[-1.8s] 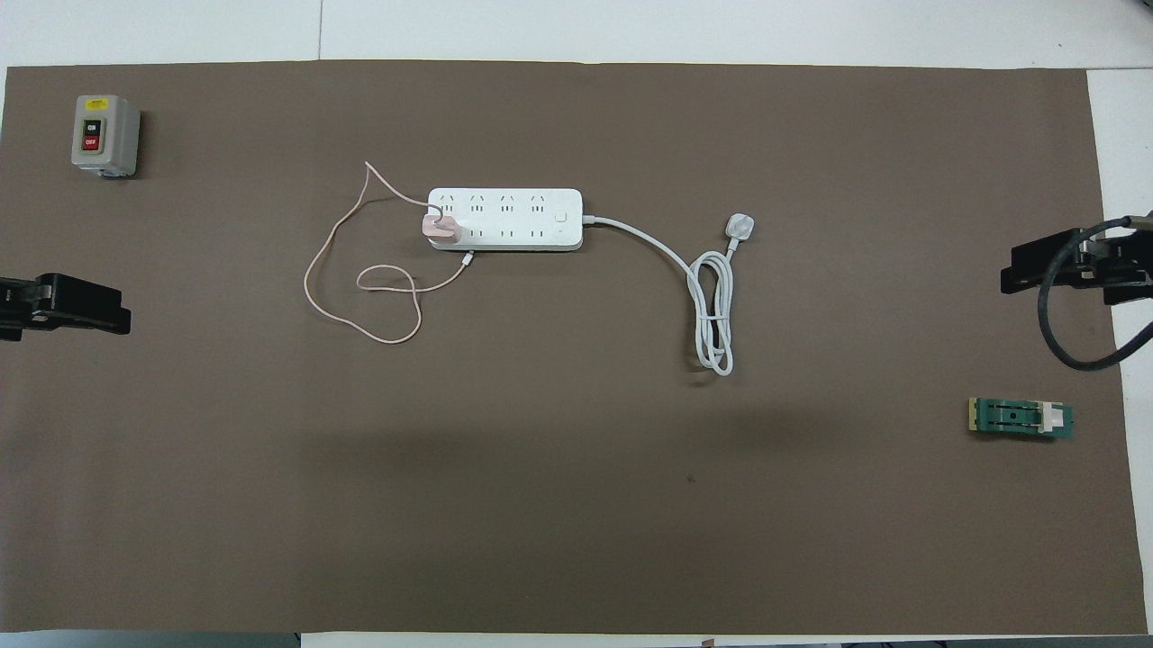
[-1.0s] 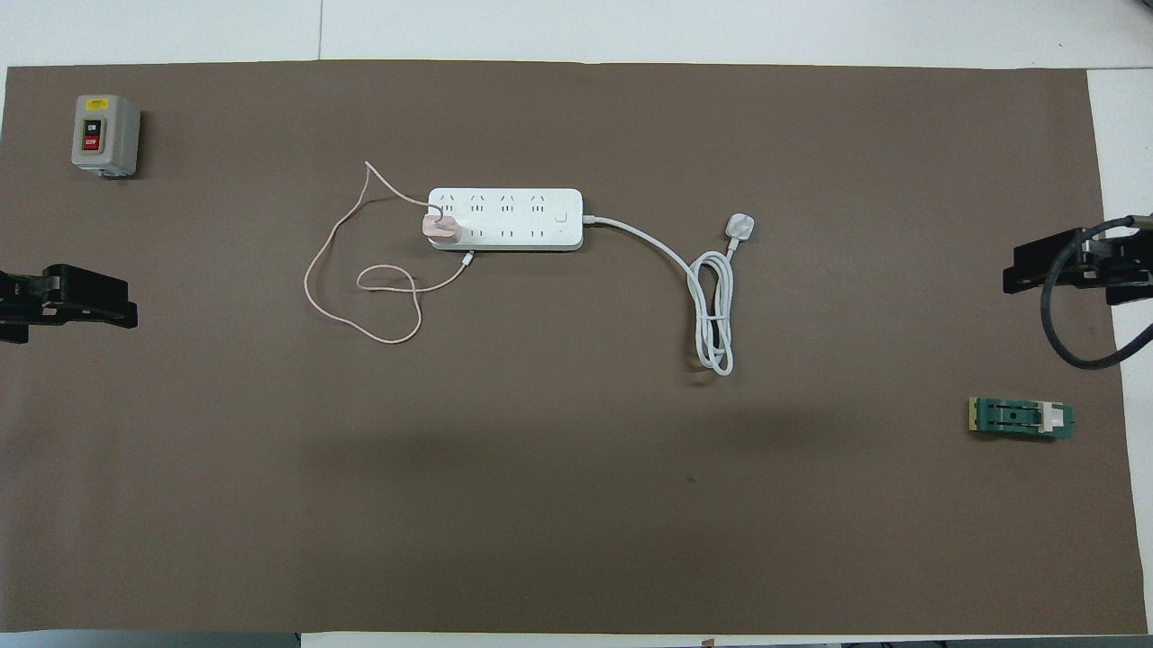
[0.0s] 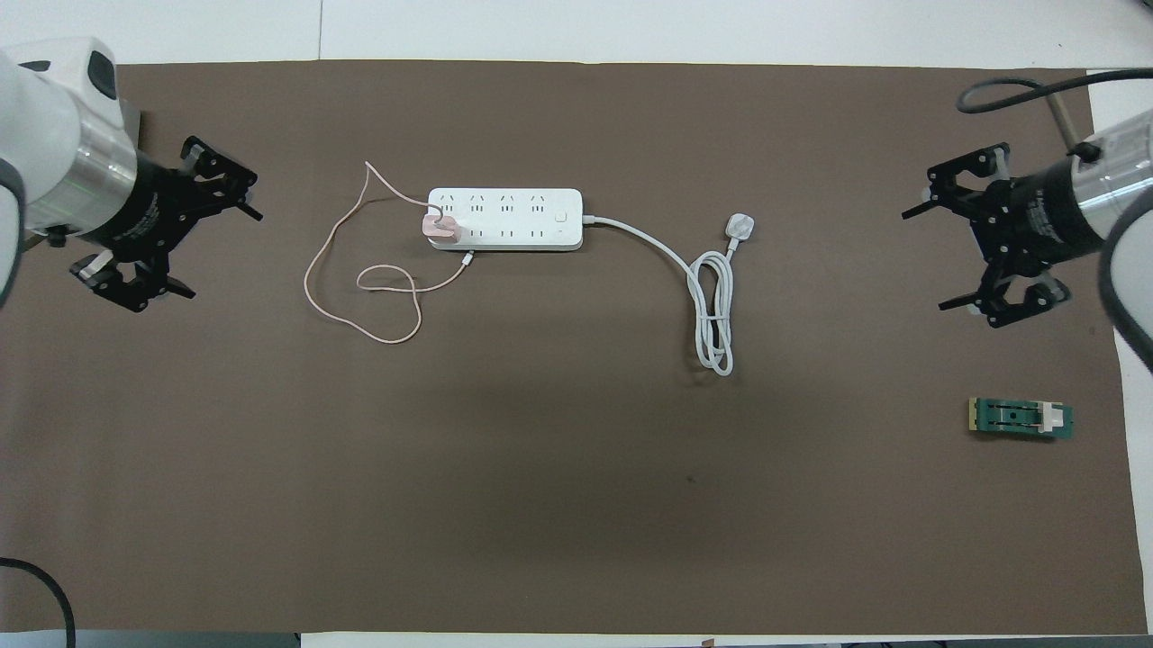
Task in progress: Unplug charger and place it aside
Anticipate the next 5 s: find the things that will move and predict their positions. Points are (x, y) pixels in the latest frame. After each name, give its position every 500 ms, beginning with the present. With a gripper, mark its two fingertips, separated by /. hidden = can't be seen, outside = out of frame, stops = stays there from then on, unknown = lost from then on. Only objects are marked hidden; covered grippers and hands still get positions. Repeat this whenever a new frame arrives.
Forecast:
robot's left gripper: (272, 199)/(217, 274) (358, 190)/(338, 266) (405, 210)/(395, 278) (425, 190)/(416, 256) (428, 187)/(421, 251) (433, 185)/(427, 248) (442, 196)/(435, 257) (442, 199)/(435, 260) (439, 207)/(434, 257) (439, 220)/(436, 241) (439, 220)/(437, 241)
robot's right gripper: (913, 292)/(886, 208) (766, 252)/(764, 170) (692, 246)/(699, 172) (628, 256)/(635, 188) (627, 258)/(627, 191) (565, 271)/(570, 205) (568, 280)/(562, 217) (569, 262)/(562, 199) (573, 257)/(567, 195) stops

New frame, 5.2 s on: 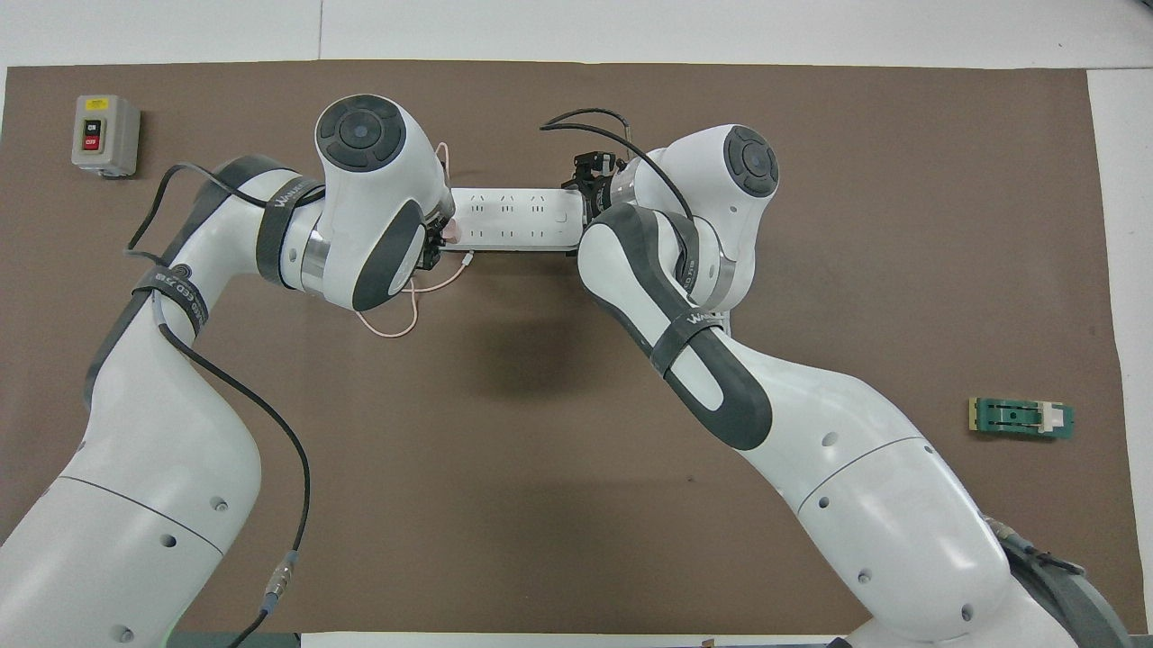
pink charger with cable: (440, 227) (440, 227) (440, 227) (440, 227) (440, 227) (400, 228) (365, 221) (296, 237) (304, 336) (318, 396) (294, 400)
robot's left gripper: (439, 220)/(437, 241) (439, 220)/(437, 241) (439, 220)/(437, 241) (439, 220)/(437, 241) (439, 219)/(436, 240) (392, 216)/(385, 240) (352, 201)/(333, 220) (306, 229)/(283, 243) (319, 343)/(296, 346) (331, 386)/(309, 387) (311, 390)/(285, 391)
robot's right gripper: (572, 251)/(568, 190) (571, 246)/(566, 185) (572, 246)/(566, 189) (572, 245)/(567, 189) (572, 244)/(568, 189) (572, 243)/(569, 188) (572, 243)/(569, 188) (587, 232)/(585, 171) (662, 187)/(652, 118) (802, 175)/(768, 112) (926, 170)/(871, 116)

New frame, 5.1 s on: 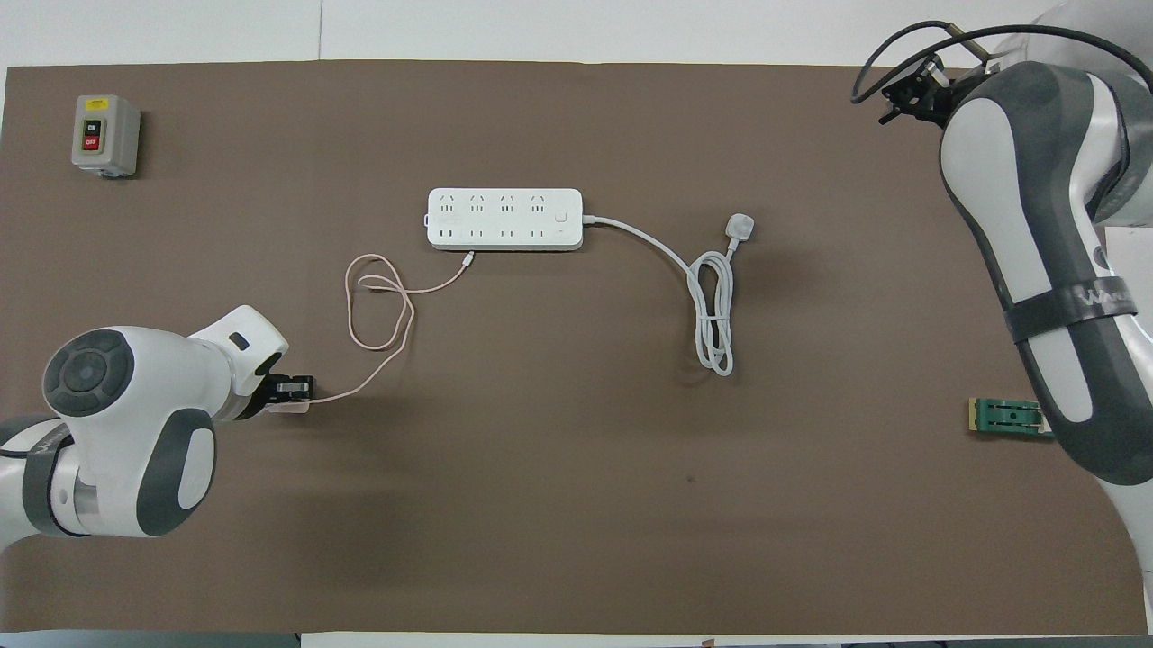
robot's left gripper: (301, 390)/(264, 392) (233, 378)/(163, 383) (152, 338)/(68, 349) (82, 323)/outside (74, 319)/outside (116, 317)/(15, 333) (137, 319)/(40, 328) (142, 322)/(44, 327) (133, 324)/(34, 328) stops
robot's right gripper: (955, 169)/(895, 119) (1004, 190)/(933, 145) (1096, 246)/(1010, 195) outside/(1079, 241) outside/(1099, 275) outside/(1080, 290) outside/(1080, 278) outside/(1083, 278) outside/(1092, 290) outside/(1104, 275) outside/(1100, 283)

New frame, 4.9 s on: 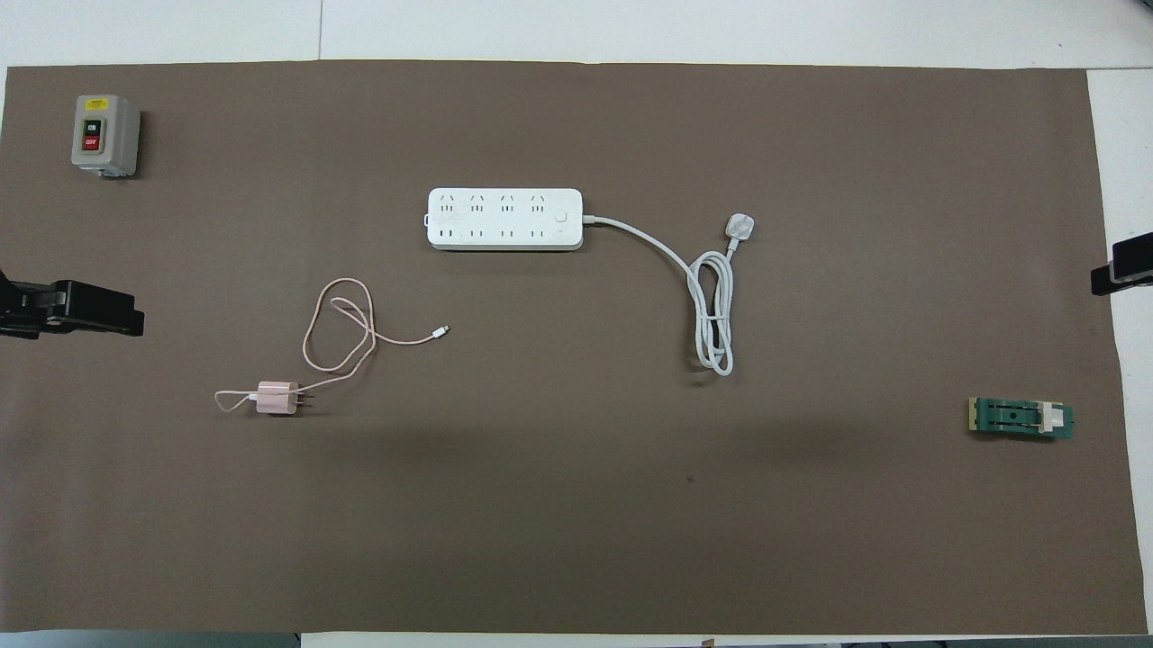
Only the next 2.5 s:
robot's right gripper: outside/(1101, 283) outside/(1107, 293) outside/(1097, 295) outside/(1071, 297) outside/(1075, 292) (1146, 285)/(1046, 281)

